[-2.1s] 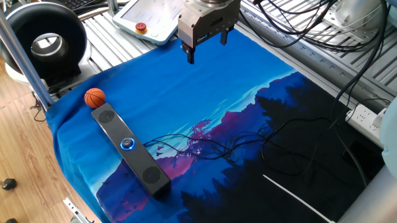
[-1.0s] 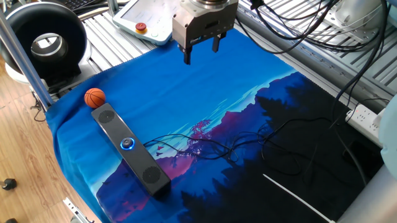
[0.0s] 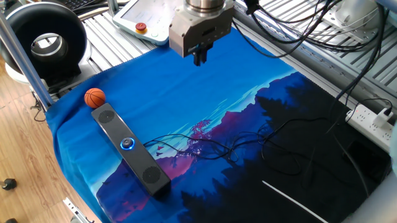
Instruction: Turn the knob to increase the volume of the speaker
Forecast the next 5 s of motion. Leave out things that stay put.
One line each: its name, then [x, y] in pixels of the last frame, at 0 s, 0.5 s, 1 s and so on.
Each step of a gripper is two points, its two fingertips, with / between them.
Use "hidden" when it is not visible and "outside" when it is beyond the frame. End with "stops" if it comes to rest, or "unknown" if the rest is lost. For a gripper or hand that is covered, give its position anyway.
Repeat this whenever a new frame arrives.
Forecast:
gripper: [199, 65]/[202, 64] [197, 74]/[199, 72] [193, 87]/[195, 86] [194, 94]/[195, 92] [197, 91]/[199, 89] [194, 90]/[195, 88] [196, 88]/[197, 87] [200, 89]/[201, 87] [200, 91]/[201, 89] [183, 99]/[184, 97] [147, 118]/[149, 116]

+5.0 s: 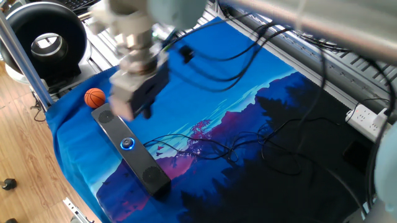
gripper: [150, 116]/[152, 114] [134, 127]/[136, 125] [140, 126]/[142, 124] [142, 125]/[144, 123] [137, 129]/[138, 127] [124, 137]/[126, 135] [123, 139]/[125, 137] [126, 137]/[128, 135] [125, 143]/[126, 140] [123, 143]/[124, 141] [119, 143]/[121, 141]

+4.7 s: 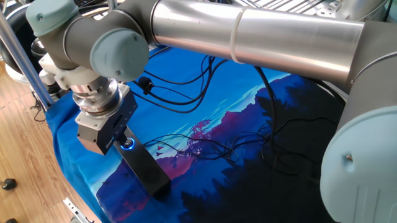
gripper: [123, 142]/[124, 140] [118, 143]/[119, 141] [119, 141]/[121, 139] [120, 138]/[122, 136] [121, 138]/[123, 136] [125, 140]/[127, 138] [132, 140]/[134, 138] [137, 141]/[139, 139] stops

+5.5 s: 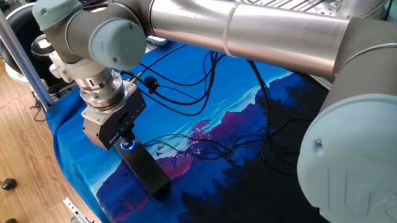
gripper: [131, 141]/[132, 139] [134, 140]/[135, 138] [132, 142]/[133, 140] [131, 139]/[132, 137] [132, 143]/[134, 141] [133, 146]/[134, 144] [132, 146]/[134, 144] [132, 146]/[134, 144] [132, 147]/[134, 145] [131, 148]/[132, 146] [129, 149]/[131, 147]

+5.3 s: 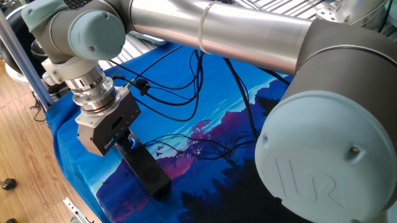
gripper: [128, 150]/[130, 148] [126, 151]/[128, 149] [126, 151]/[127, 149] [133, 145]/[135, 143] [135, 142]/[137, 140] [135, 143]/[137, 141] [134, 145]/[136, 143] [133, 149]/[135, 147] [132, 152]/[134, 150] [134, 152]/[136, 150] [137, 140]/[139, 138]

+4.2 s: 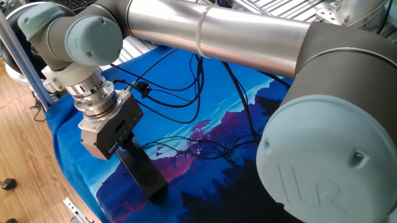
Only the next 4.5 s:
gripper: [133, 152]/[135, 150] [135, 150]/[137, 148] [137, 134]/[139, 132] [141, 123]/[142, 121] [145, 114]/[146, 112] [146, 105]/[148, 104] [147, 102]/[148, 101] [147, 101]/[149, 99] [140, 95]/[141, 94] [141, 84]/[143, 82]

